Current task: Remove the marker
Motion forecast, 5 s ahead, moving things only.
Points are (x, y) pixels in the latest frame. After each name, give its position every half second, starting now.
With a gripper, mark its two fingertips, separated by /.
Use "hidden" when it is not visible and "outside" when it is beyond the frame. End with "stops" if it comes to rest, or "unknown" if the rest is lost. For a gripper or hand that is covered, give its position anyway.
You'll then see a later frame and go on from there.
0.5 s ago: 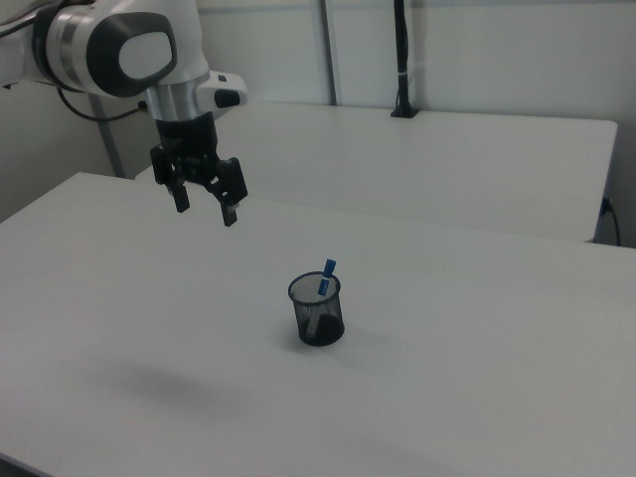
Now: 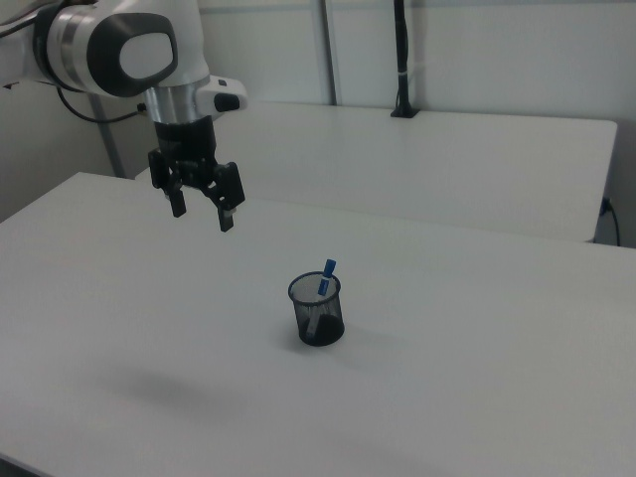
blue and white marker: (321, 298) (321, 298) (321, 298) (321, 298) (321, 298) (321, 298) (321, 298) (320, 297) (321, 295) (306, 281) (275, 258)
gripper: (227, 228)/(184, 215) (228, 228)/(185, 215) (229, 227)/(186, 215) (247, 224)/(204, 212) (327, 248)/(286, 237) (352, 266)/(318, 257) (353, 270)/(326, 261) (340, 267)/(327, 263) (337, 264)/(330, 262) (338, 236)/(330, 234) (318, 200)/(310, 198)

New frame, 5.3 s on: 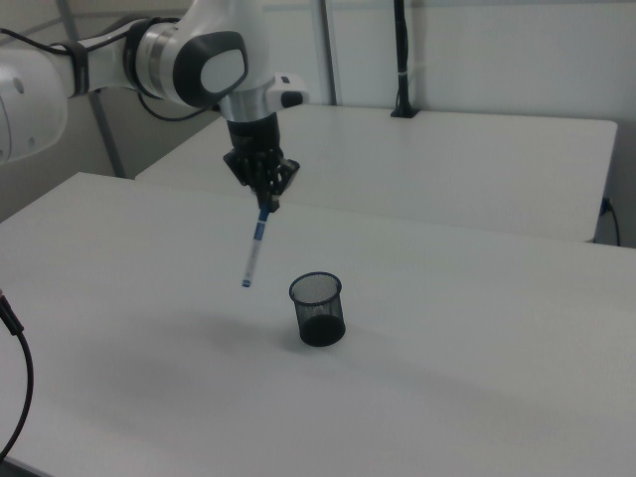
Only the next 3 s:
blue and white marker: (256, 244) (220, 280) (199, 300) (188, 312) (176, 321) (165, 319) (172, 321)
gripper: (277, 209)/(269, 207) (235, 239)/(227, 237) (217, 283)/(210, 281) (218, 294)/(209, 292) (237, 268)/(203, 261) (261, 216)/(222, 207) (267, 204)/(228, 190)

